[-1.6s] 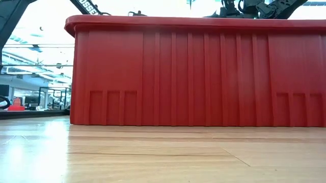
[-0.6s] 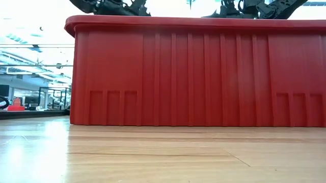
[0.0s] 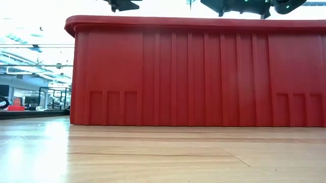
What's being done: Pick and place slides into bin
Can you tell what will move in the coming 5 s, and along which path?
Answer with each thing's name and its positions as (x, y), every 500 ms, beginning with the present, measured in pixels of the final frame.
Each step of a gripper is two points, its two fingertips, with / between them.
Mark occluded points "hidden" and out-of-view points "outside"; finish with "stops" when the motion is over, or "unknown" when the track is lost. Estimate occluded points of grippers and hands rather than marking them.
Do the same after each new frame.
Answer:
left gripper: (149, 0)/(139, 7) (139, 0)/(130, 6) (133, 0)/(125, 6) outside outside outside (102, 0)/(100, 8) (101, 3)/(99, 13) (98, 7)/(97, 20) (96, 12)/(95, 28) (93, 30)/(93, 43)
right gripper: (205, 0)/(201, 2) (210, 0)/(205, 2) (213, 0)/(208, 2) outside outside outside outside outside outside (260, 2)/(253, 16) (260, 2)/(253, 16)

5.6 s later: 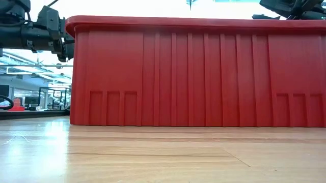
left gripper: (93, 44)/(93, 49) (92, 44)/(92, 49) (90, 14)/(92, 37) stops
right gripper: (260, 3)/(252, 16) (259, 4)/(252, 17) (264, 0)/(256, 10) stops

